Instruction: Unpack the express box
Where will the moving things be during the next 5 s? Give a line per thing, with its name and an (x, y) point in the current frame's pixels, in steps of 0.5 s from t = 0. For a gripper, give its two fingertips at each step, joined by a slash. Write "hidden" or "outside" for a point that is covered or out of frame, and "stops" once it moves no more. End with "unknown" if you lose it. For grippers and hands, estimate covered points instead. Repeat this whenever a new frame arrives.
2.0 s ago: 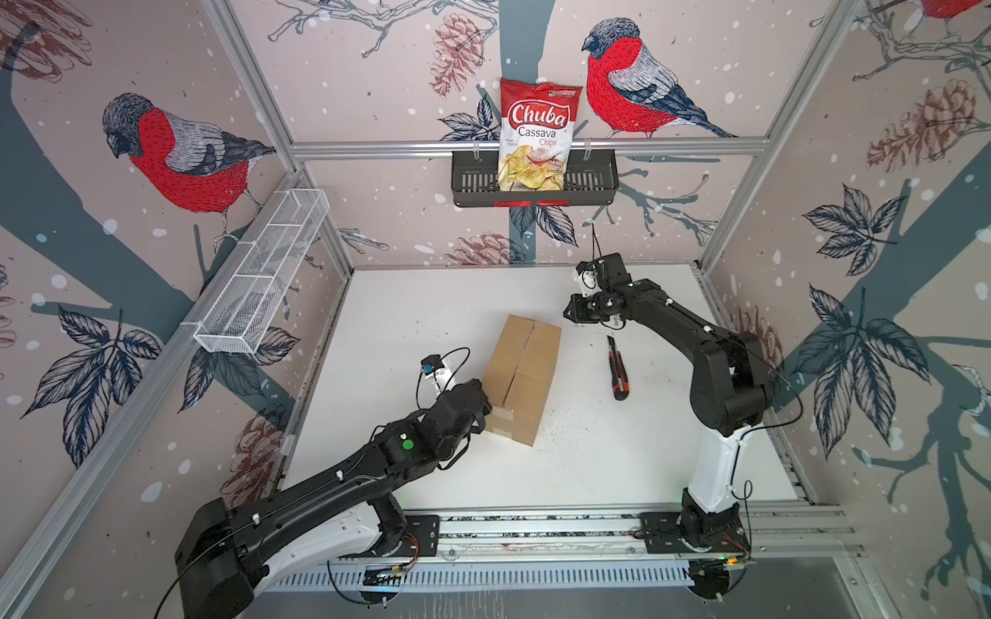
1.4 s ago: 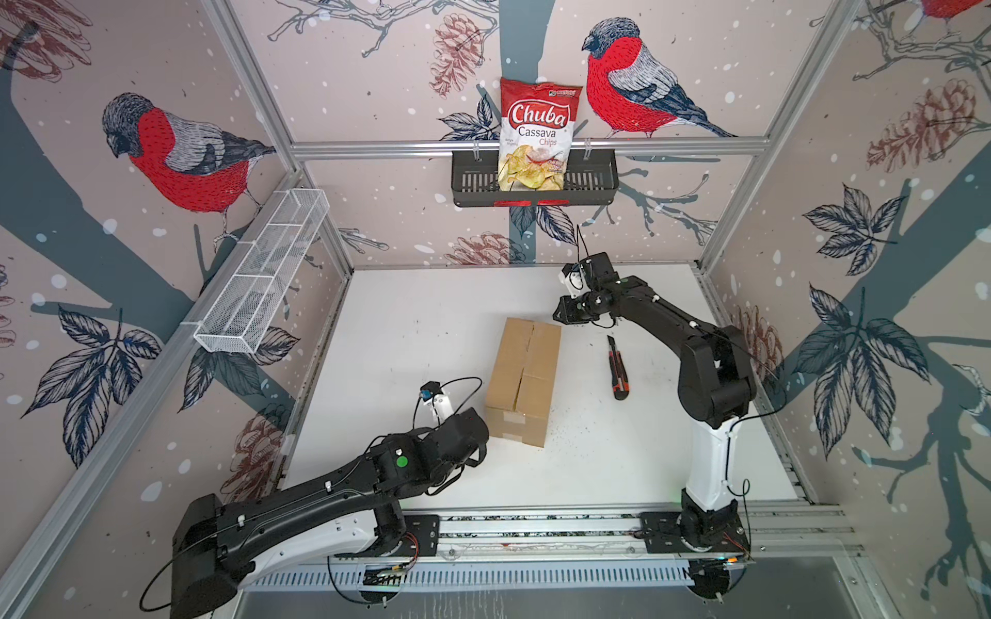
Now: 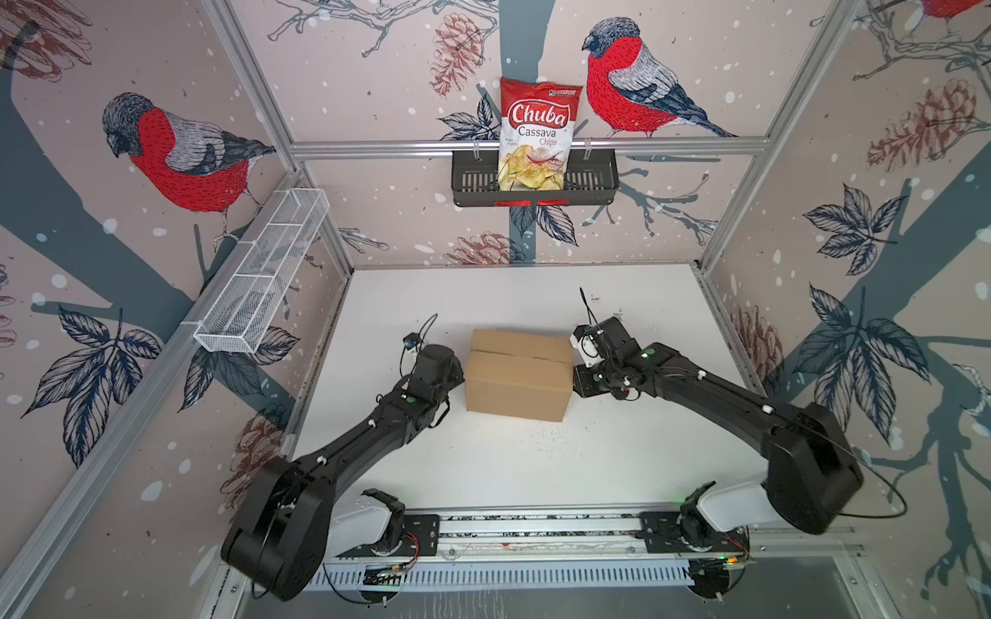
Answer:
red and black utility knife: (618, 368) (618, 368) (618, 368) (618, 368) (618, 368) (618, 368) (618, 368) (618, 368) (618, 370) (618, 379) (621, 394)
robot's left gripper: (451, 366)/(452, 366) (450, 350)/(451, 349) (470, 405)/(471, 405) (482, 391)/(482, 391) (487, 367)/(487, 367) (487, 376)/(488, 376) (482, 380)/(483, 379) (483, 380)/(484, 379) (484, 384)/(485, 383) (495, 393)/(496, 392) (506, 396)/(507, 396)
robot's right gripper: (568, 384)/(574, 383) (586, 340)/(592, 340) (569, 342)/(575, 341) (566, 364)/(572, 363) (560, 393)/(568, 391) (591, 373)/(607, 374) (600, 369)/(621, 371) (610, 372)/(631, 373) (609, 374)/(624, 375) (614, 383)/(625, 384) (613, 400)/(625, 401)

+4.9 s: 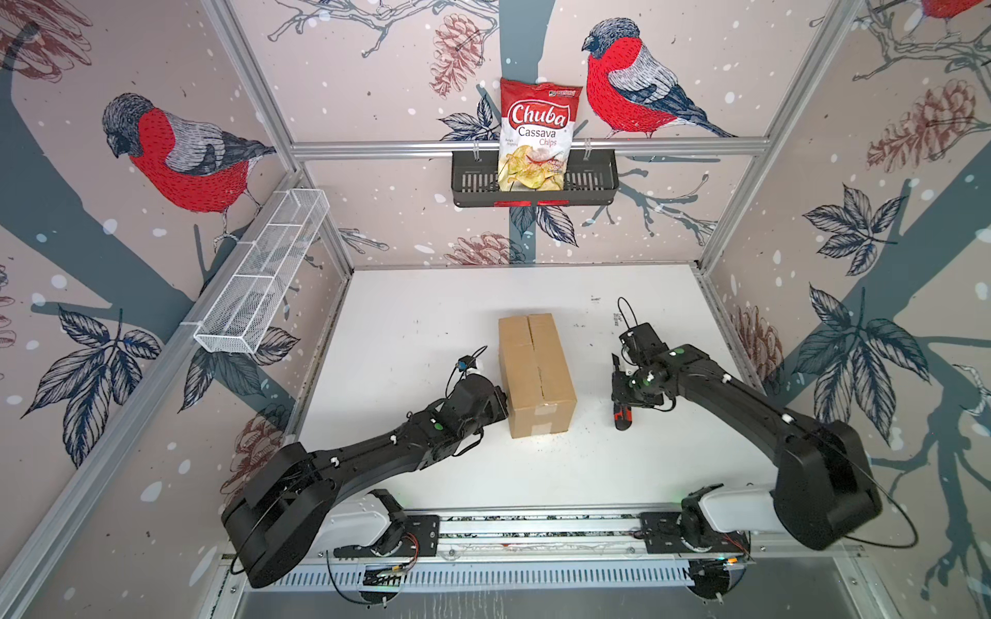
red and black utility knife: (621, 393) (621, 398) (617, 371) (611, 354) (603, 348) (598, 345) (598, 344) stops
robot's left gripper: (504, 396)/(505, 396) (510, 396)/(512, 396) (509, 373)/(521, 370) (544, 344)/(558, 343) (578, 331)/(590, 331) (593, 333)/(603, 332) (603, 329)/(606, 328) (603, 328)/(606, 327) (604, 322)/(607, 321) stops
robot's right gripper: (614, 398)/(626, 399) (614, 406)/(626, 407) (611, 373)/(623, 373) (605, 360)/(617, 359) (599, 360)/(611, 358) (591, 353)/(603, 351) (591, 353)/(602, 351) (591, 353)/(602, 350) (586, 352)/(604, 349) (590, 341)/(605, 340) (588, 343)/(601, 342)

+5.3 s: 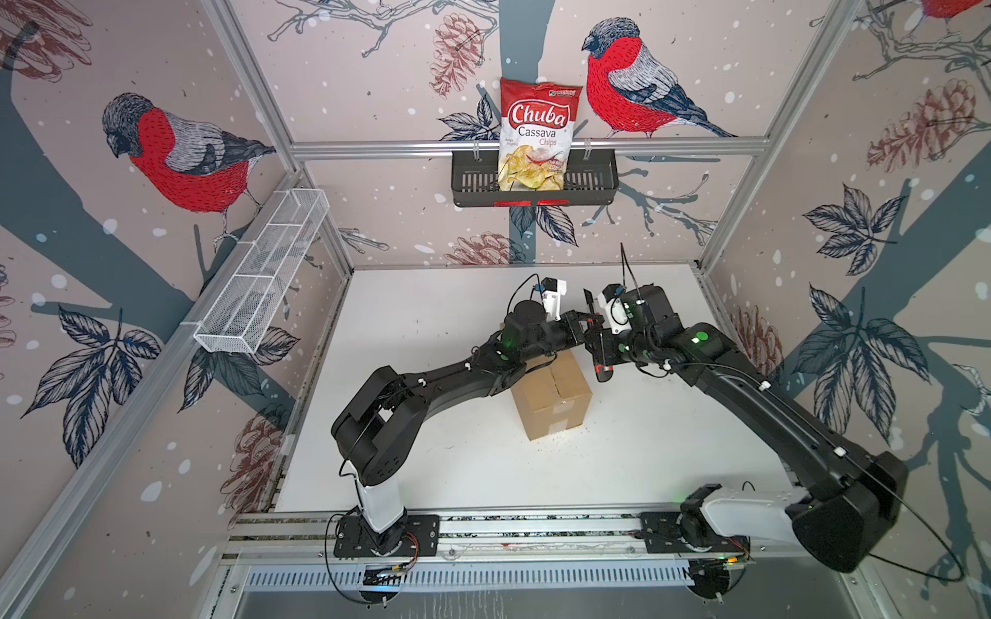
red and black utility knife: (598, 337) (608, 365) (618, 417) (615, 447) (607, 457) stops
robot's left gripper: (602, 321)/(604, 320) (574, 332)/(586, 330) (518, 353)/(530, 351) (507, 381)/(515, 380) (514, 394)/(521, 393) stops
robot's right gripper: (588, 344)/(600, 342) (596, 362)/(609, 362) (611, 430)/(625, 428) (609, 468)/(623, 465) (599, 463)/(613, 461) stops

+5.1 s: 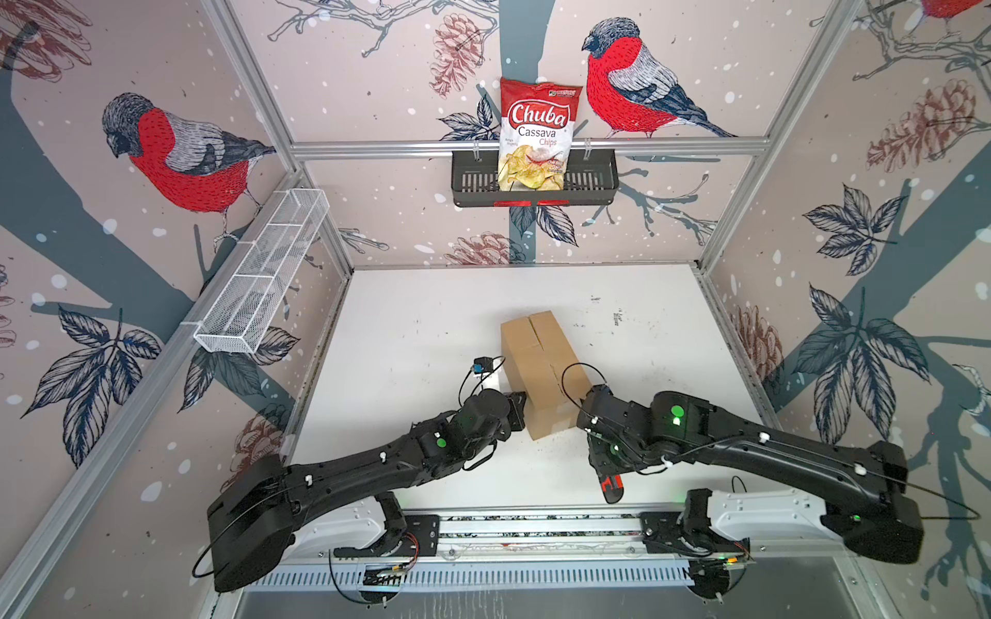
red and black utility knife: (602, 455) (599, 454) (596, 452) (595, 450) (596, 449) (601, 444) (604, 439) (609, 435) (609, 431) stops
robot's left gripper: (520, 395)/(525, 395) (519, 395)/(525, 395) (521, 397)/(526, 396) (523, 399)/(528, 398) (526, 398)/(532, 398) (528, 398)/(533, 397) (518, 391)/(525, 390) (518, 378)/(524, 377) (527, 372)/(543, 370) (524, 341)/(550, 338) (509, 288)/(522, 287)
robot's right gripper: (592, 461)/(607, 458) (590, 459)/(604, 457) (588, 458)/(602, 456) (586, 456)/(601, 453) (588, 456)/(602, 453) (591, 450)/(606, 448) (594, 446)/(608, 444) (600, 441)/(614, 439) (601, 438)/(614, 436) stops

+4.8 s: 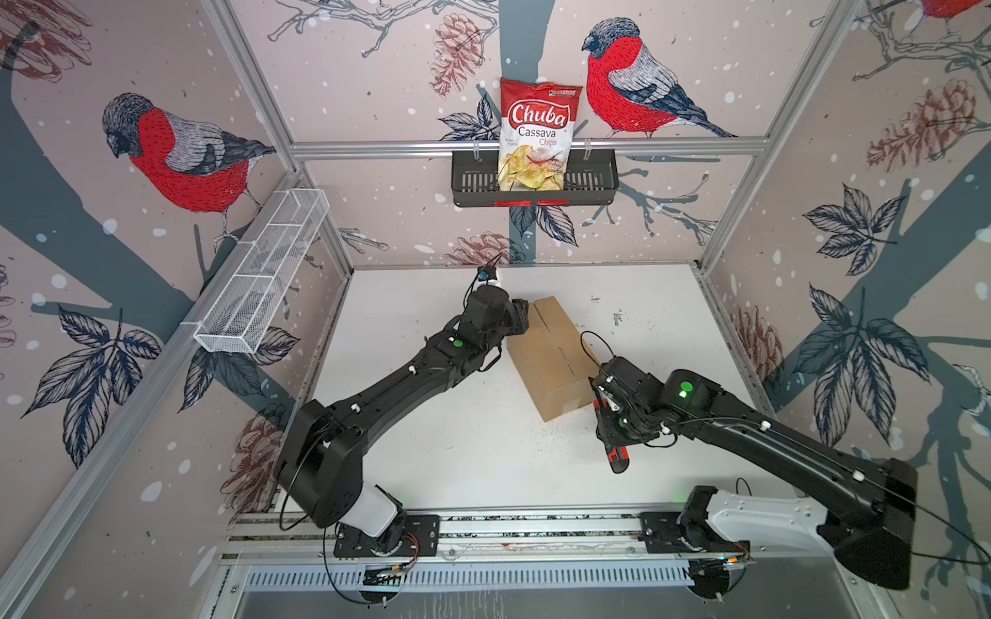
robot's left gripper: (507, 306)/(526, 303) (525, 279)/(536, 279) (531, 286)/(542, 288) (534, 290)/(544, 291) stops

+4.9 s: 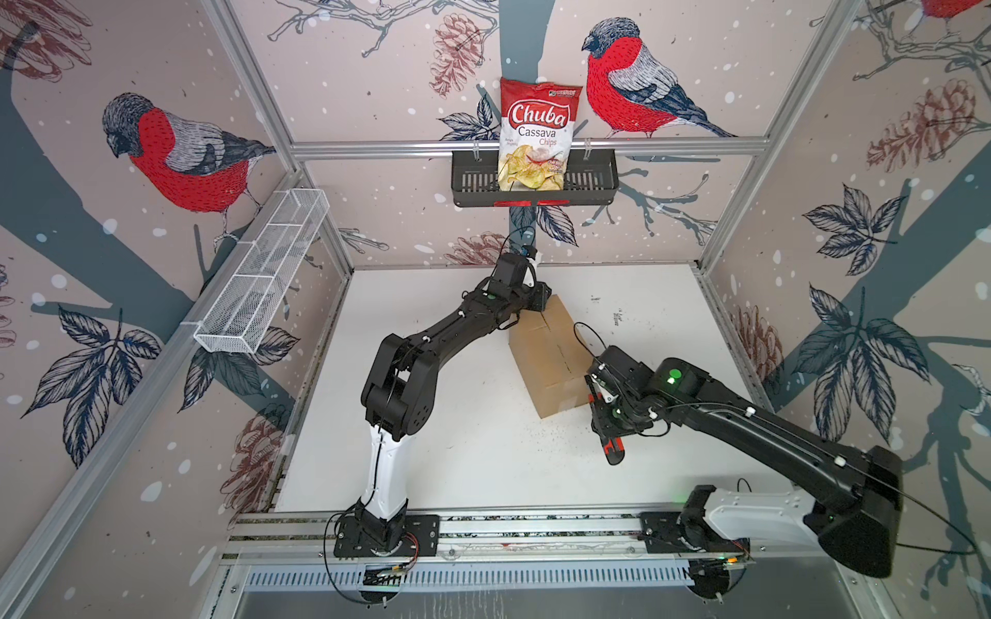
red and black utility knife: (604, 419) (604, 418) (604, 417) (603, 416) (600, 415) (596, 415) (597, 418) (601, 424) (605, 429) (622, 350) (650, 333)
robot's left gripper: (542, 290)/(552, 292) (513, 285)/(526, 284) (513, 354)/(517, 355) (530, 378)/(534, 378) (540, 375)/(544, 375) (552, 380)/(555, 380) (554, 379)/(558, 379) (551, 373)/(555, 373) (536, 363)/(543, 363) (502, 350)/(509, 349) (510, 330)/(516, 329)
robot's right gripper: (595, 427)/(608, 425) (595, 426)/(608, 424) (594, 424)/(607, 422) (593, 425)/(606, 422) (591, 424)/(604, 421) (588, 423)/(601, 420) (584, 424)/(597, 421) (595, 443)/(609, 439) (596, 435)/(609, 433) (612, 347)/(626, 347) (637, 341)/(650, 341)

